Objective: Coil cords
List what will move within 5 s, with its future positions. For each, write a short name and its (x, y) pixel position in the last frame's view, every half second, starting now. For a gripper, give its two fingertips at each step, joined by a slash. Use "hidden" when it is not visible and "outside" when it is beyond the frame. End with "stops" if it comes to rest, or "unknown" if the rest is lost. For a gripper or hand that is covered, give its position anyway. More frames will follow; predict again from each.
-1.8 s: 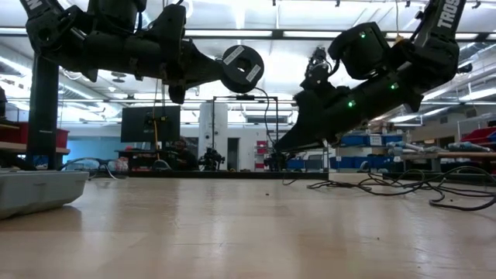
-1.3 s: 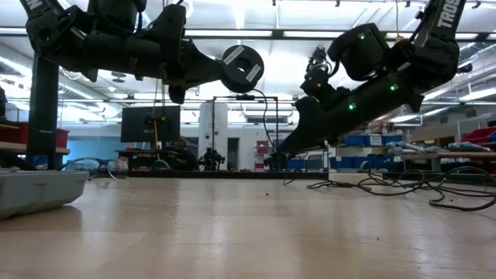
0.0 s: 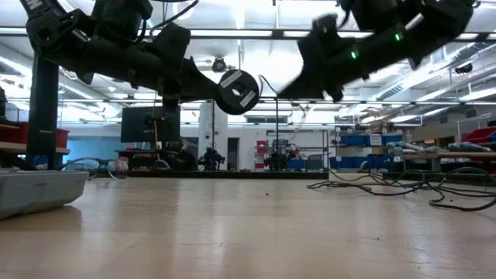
black spool with white labels: (236, 92) (233, 101) (230, 108) (224, 107) (222, 107) (224, 104) (225, 97) (226, 103) (226, 109) (227, 113) (226, 106)
thin black cord: (387, 178) (384, 173) (380, 168) (377, 164) (379, 168) (383, 175) (385, 179) stops
robot's left gripper: (225, 94)/(225, 94) (223, 101)/(223, 101) (219, 109)/(219, 109) (212, 108)/(212, 108) (212, 107)/(212, 107) (214, 103)/(214, 103) (215, 97)/(215, 97) (220, 92)/(220, 92) (216, 111)/(217, 111) (215, 115)/(215, 115) (214, 110)/(214, 110)
robot's right gripper: (276, 93)/(276, 93) (256, 81)/(256, 81) (265, 64)/(265, 64) (247, 34)/(247, 34) (214, 53)/(214, 53) (215, 67)/(215, 67) (225, 88)/(225, 88) (246, 115)/(246, 115) (253, 108)/(253, 108) (237, 87)/(238, 87) (226, 81)/(226, 81)

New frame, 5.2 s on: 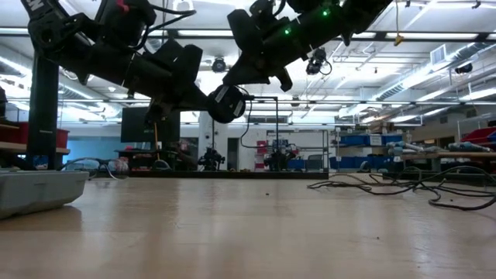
robot's right gripper: (224, 80)/(224, 80) (221, 74)/(223, 77) (226, 68)/(229, 71) (275, 63)/(279, 64) (276, 115)/(280, 118) (268, 120)/(271, 119) (248, 140)/(253, 136) (240, 150)/(241, 149) (246, 136)/(246, 136) (244, 125)/(245, 125) (243, 133)/(247, 131)

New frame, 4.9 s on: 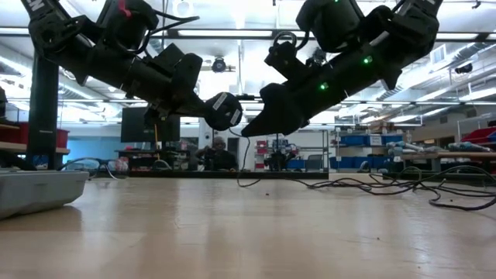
black spool with white labels: (223, 112) (224, 110) (224, 109) (222, 113) (225, 111) (233, 101) (234, 102) (229, 113) (217, 104) (215, 100) (215, 100)
robot's left gripper: (212, 114)/(212, 114) (212, 114)/(212, 114) (213, 112)/(213, 112) (212, 114)/(212, 114) (213, 118)/(213, 118) (222, 102)/(222, 102) (217, 119)/(217, 119) (217, 118)/(217, 118) (205, 106)/(205, 106) stops
robot's right gripper: (243, 133)/(247, 131) (243, 138)/(247, 135) (249, 148)/(251, 144) (249, 147)/(250, 147) (262, 137)/(262, 137) (278, 156)/(278, 156) (282, 155)/(282, 155) (260, 127)/(261, 127) (255, 115)/(256, 116) stops

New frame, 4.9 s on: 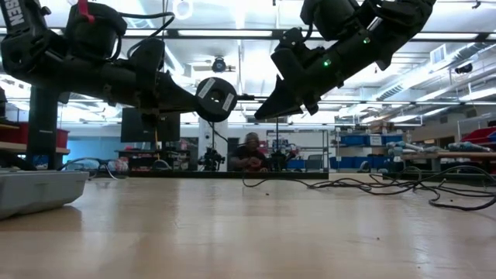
black spool with white labels: (215, 99) (215, 101) (215, 103) (215, 104) (215, 103) (215, 104) (212, 114) (207, 130) (204, 137) (203, 140) (203, 143)
robot's left gripper: (205, 106)/(205, 106) (204, 108)/(204, 108) (203, 111)/(203, 111) (203, 111)/(203, 111) (204, 109)/(204, 109) (204, 110)/(204, 110) (203, 112)/(203, 112) (193, 138)/(193, 138) stops
robot's right gripper: (256, 116)/(256, 116) (256, 116)/(257, 116) (256, 116)/(257, 116) (256, 116)/(257, 116) (249, 103)/(250, 103) (252, 110)/(253, 111) (239, 106)/(241, 107) (216, 154)/(218, 154) (226, 181)/(229, 180) (218, 169)/(222, 168) (244, 186)/(244, 186)

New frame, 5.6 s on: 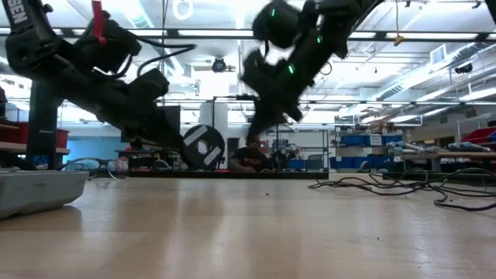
black spool with white labels: (202, 146) (215, 133) (223, 111) (221, 95) (205, 79) (196, 124) (189, 152) (186, 156) (184, 160) stops
robot's left gripper: (190, 149)/(190, 149) (208, 128)/(208, 128) (214, 110)/(214, 110) (210, 100)/(210, 100) (196, 86)/(196, 86) (182, 130)/(182, 129) (179, 153)/(179, 153) (174, 158)/(174, 158) (172, 161)/(172, 161) stops
robot's right gripper: (243, 135)/(243, 135) (199, 105)/(199, 105) (195, 113)/(196, 114) (236, 145)/(236, 145) (229, 143)/(229, 143) (248, 136)/(248, 136) (226, 119)/(227, 120) (227, 119)/(229, 120) (243, 148)/(244, 149) (265, 136)/(267, 138) (242, 134)/(244, 135)

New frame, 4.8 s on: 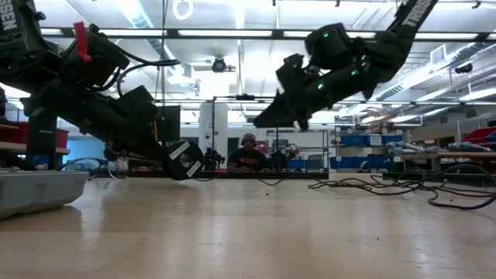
black spool with white labels: (182, 160) (181, 164) (181, 163) (182, 163) (183, 162) (189, 154) (200, 143) (207, 133) (196, 134) (187, 136) (187, 136)
thin black cord: (385, 185) (385, 185) (385, 185) (385, 185) (379, 182) (374, 181) (374, 181) (373, 182) (368, 182) (364, 182) (363, 182)
robot's left gripper: (171, 161)/(171, 161) (169, 164)/(169, 164) (169, 164)/(169, 164) (170, 163)/(170, 163) (170, 163)/(170, 163) (176, 158)/(176, 158) (192, 144)/(192, 144) (197, 132)/(197, 132) (180, 137)/(180, 137) (176, 139)/(176, 139) (175, 140)/(175, 140)
robot's right gripper: (252, 124)/(254, 126) (244, 159)/(247, 159) (251, 176)/(254, 176) (255, 182)/(256, 182) (247, 150)/(247, 150) (210, 111)/(210, 111) (185, 127)/(185, 127) (213, 159)/(214, 159) (232, 179)/(234, 179) (214, 157)/(216, 159) (213, 163)/(216, 166)

